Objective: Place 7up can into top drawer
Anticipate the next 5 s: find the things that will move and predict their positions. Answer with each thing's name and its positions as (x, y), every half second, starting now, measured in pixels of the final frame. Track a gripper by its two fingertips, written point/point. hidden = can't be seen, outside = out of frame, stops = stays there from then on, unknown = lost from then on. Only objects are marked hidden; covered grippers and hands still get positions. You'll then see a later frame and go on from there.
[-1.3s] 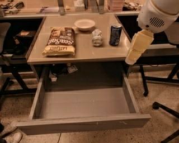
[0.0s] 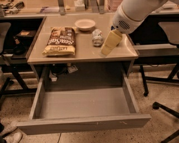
robot gripper: (102, 56)/(115, 22) (97, 53)/(109, 22) (91, 50)/(103, 21) (86, 47)/(98, 20) (84, 45)/(96, 18) (83, 41)/(95, 16) (81, 34)/(94, 13) (83, 35)/(96, 15) (84, 35)/(97, 17) (84, 35)/(96, 17) (84, 36)/(96, 19)

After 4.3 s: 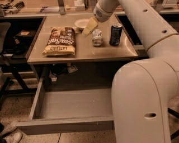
silver 7up can: (97, 38) (97, 38) (97, 38) (97, 38) (97, 38) (97, 38) (97, 38) (97, 38) (97, 38) (96, 38) (95, 33)
robot gripper: (84, 35)/(96, 17) (84, 36)/(96, 18) (84, 37)/(97, 20) (85, 39)/(97, 23) (86, 40)/(98, 24) (86, 42)/(98, 27) (87, 43)/(99, 28) (87, 44)/(99, 30) (89, 45)/(99, 32) (91, 44)/(99, 35) (90, 39)/(98, 31)

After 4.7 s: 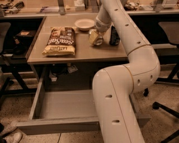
silver 7up can: (96, 37) (94, 30) (94, 24) (92, 23) (93, 23) (94, 25) (95, 33) (95, 38) (96, 40) (97, 47) (93, 59)
robot gripper: (92, 44)/(99, 36) (90, 37)/(97, 28) (90, 32)/(97, 23) (90, 32)/(97, 22) (90, 34)/(97, 23) (92, 36)/(99, 25) (92, 44)/(99, 33) (92, 49)/(100, 38) (93, 51)/(101, 39) (92, 59)/(100, 46) (88, 70)/(96, 58)

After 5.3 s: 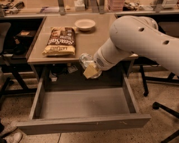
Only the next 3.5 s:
silver 7up can: (90, 66) (85, 78) (77, 90) (72, 95) (68, 98) (68, 99) stops
robot gripper: (85, 77)/(94, 65) (79, 89)/(88, 78) (72, 101)/(81, 90) (68, 105)/(76, 94) (64, 108)/(72, 97) (63, 109)/(71, 99) stops

